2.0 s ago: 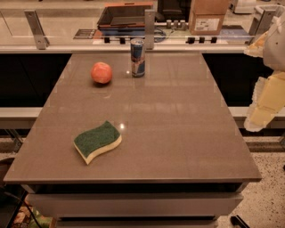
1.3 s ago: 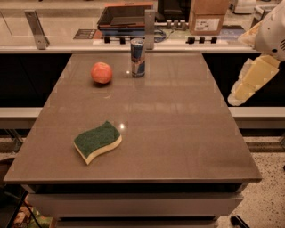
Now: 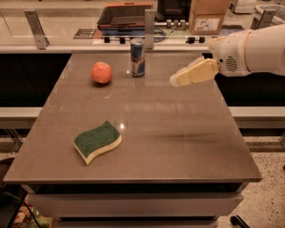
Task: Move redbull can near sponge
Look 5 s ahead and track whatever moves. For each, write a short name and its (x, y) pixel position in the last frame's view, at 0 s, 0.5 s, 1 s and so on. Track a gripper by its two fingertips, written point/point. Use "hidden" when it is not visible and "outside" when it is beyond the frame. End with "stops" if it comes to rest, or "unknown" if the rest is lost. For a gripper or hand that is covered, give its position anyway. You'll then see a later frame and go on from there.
robot gripper with yellow fingers: (172, 81)/(208, 42) (161, 78)/(204, 41) (158, 75)/(201, 40) (154, 72)/(196, 38) (148, 67)/(188, 35) (144, 62)/(181, 32) (140, 59)/(174, 30) (135, 57)/(166, 30) (129, 56)/(155, 33) (126, 55)/(146, 37) (127, 53)/(141, 39)

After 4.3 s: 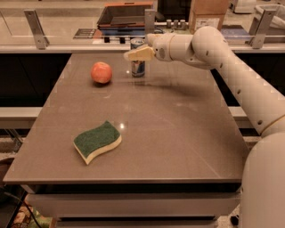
blue and silver Red Bull can: (138, 58) (138, 58) (138, 58) (139, 58) (142, 60) (146, 63) (148, 68) (150, 75) (144, 82) (135, 91) (126, 99)
robot gripper with yellow fingers: (126, 56)/(147, 36) (127, 54)/(143, 38) (128, 52)/(138, 40) (129, 51)/(136, 42) (132, 53)/(139, 43) (136, 55)/(142, 45) (137, 61)/(144, 50) (138, 70)/(146, 56) (132, 78)/(141, 63) (122, 87)/(132, 70) (111, 95)/(124, 77)

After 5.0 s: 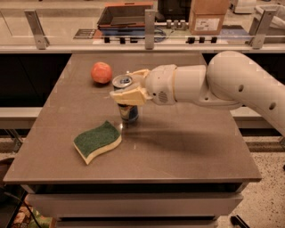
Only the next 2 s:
blue and silver Red Bull can: (126, 99) (122, 104) (121, 106) stops
robot gripper with yellow fingers: (111, 95)/(124, 77) (107, 99)/(119, 82) (106, 101)/(118, 84) (105, 101)/(117, 84) (103, 103)/(117, 83)

